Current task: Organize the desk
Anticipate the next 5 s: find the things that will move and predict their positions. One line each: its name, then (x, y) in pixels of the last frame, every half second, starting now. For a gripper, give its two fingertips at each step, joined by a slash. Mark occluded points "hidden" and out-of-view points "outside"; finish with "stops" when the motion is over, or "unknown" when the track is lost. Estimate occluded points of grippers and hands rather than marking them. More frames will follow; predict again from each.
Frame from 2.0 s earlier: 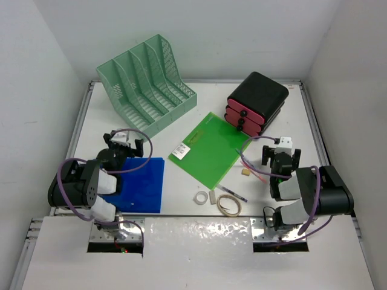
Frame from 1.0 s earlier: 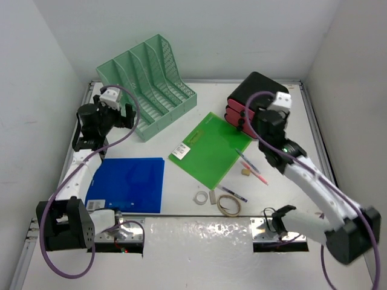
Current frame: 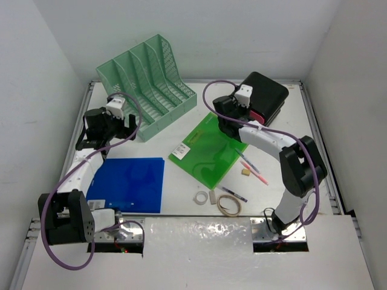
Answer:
robot's right gripper: (240, 111)/(247, 114) (242, 113)/(242, 113) (238, 113)/(245, 115) (240, 121)/(240, 121) (249, 122)/(249, 122) (251, 120)/(252, 120) (238, 118)/(250, 118) (240, 103)/(249, 107) (246, 106)/(253, 110) stops

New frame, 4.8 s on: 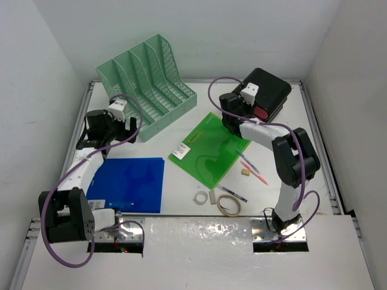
pink top drawer: (258, 98) (256, 100) (251, 105) (247, 110) stops
robot's right gripper: (245, 106)/(253, 110) (246, 107)/(251, 109) (237, 117)/(242, 119) (219, 119)/(236, 122) (236, 151)/(241, 149) (252, 159)/(258, 156) (242, 159)/(247, 155) (241, 156)/(245, 152) (243, 153)/(244, 152) (247, 153)/(248, 152) (232, 146)/(232, 146)

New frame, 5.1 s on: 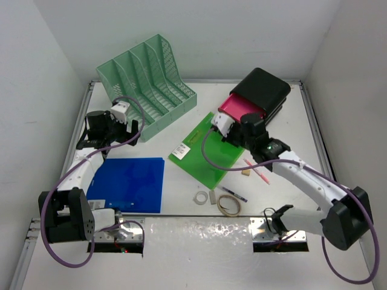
pink pen: (256, 172) (256, 172) (256, 172) (256, 172) (256, 172) (260, 166) (273, 153) hidden hidden (241, 112) (237, 115)
robot's right gripper: (225, 130)/(226, 130) (232, 93)/(232, 93) (232, 105)/(243, 93) (247, 122)/(269, 112) (256, 168)/(267, 167) (260, 168)/(261, 168) (270, 161)/(271, 161) (249, 100)/(250, 100) (245, 102)/(246, 101) (243, 104)/(254, 96) (224, 167)/(231, 160)

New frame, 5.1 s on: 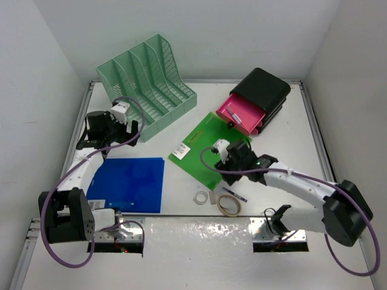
pink top drawer: (244, 112) (244, 112) (244, 112) (244, 112) (244, 112) (243, 113) (243, 113) (243, 113) (244, 110) (253, 102) (258, 97)
dark blue pen: (233, 193) (233, 193) (231, 183) (230, 172) hidden (242, 117) hidden (236, 121) (237, 120) hidden hidden
robot's right gripper: (224, 177)/(231, 169) (220, 187)/(226, 181) (223, 181)/(223, 181) (216, 149)/(216, 149) (229, 92)/(229, 92) (231, 106)/(238, 98) (215, 126)/(219, 124) (216, 140)/(224, 140) (222, 125)/(230, 126) (236, 113)/(244, 113) (243, 105)/(251, 106)

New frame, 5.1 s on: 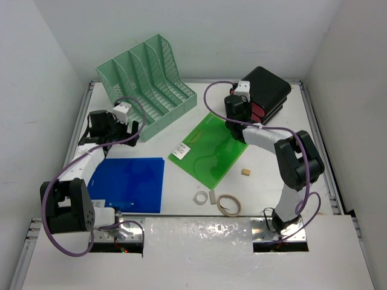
pink middle drawer: (255, 105) (255, 105) (255, 105) (254, 106) (251, 111) (245, 116) stops
robot's left gripper: (121, 130)/(139, 136) (122, 130)/(139, 137) (122, 130)/(139, 137) (122, 130)/(139, 137) (122, 130)/(139, 137) (122, 130)/(139, 137) (122, 130)/(139, 137) (122, 130)/(139, 137) (122, 130)/(139, 136) (98, 131)/(118, 135) (98, 135)/(118, 138)
robot's right gripper: (243, 105)/(250, 106) (236, 110)/(246, 113) (239, 108)/(248, 111) (242, 111)/(247, 113) (236, 120)/(241, 122) (227, 127)/(237, 130) (207, 141)/(216, 137) (209, 188)/(215, 183) (210, 198)/(216, 194) (209, 194)/(209, 194) (214, 135)/(215, 135)

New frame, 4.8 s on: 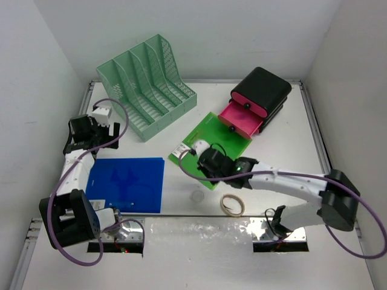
tan eraser: hidden (246, 172) (246, 172) (246, 172) (246, 172) (246, 172) hidden hidden hidden (248, 141) (248, 141)
robot's left gripper: (97, 135)/(118, 138) (100, 135)/(119, 139) (100, 136)/(120, 140) (101, 137)/(120, 141) (102, 137)/(122, 142) stops
robot's right gripper: (208, 173)/(209, 173) (235, 118)/(235, 117) (235, 109)/(239, 104) (232, 108)/(243, 100) (238, 178)/(255, 172) (241, 171)/(255, 172) (246, 172)/(247, 172) (230, 126)/(230, 126) (239, 146)/(240, 146) (244, 161)/(262, 160) (247, 144)/(260, 133)

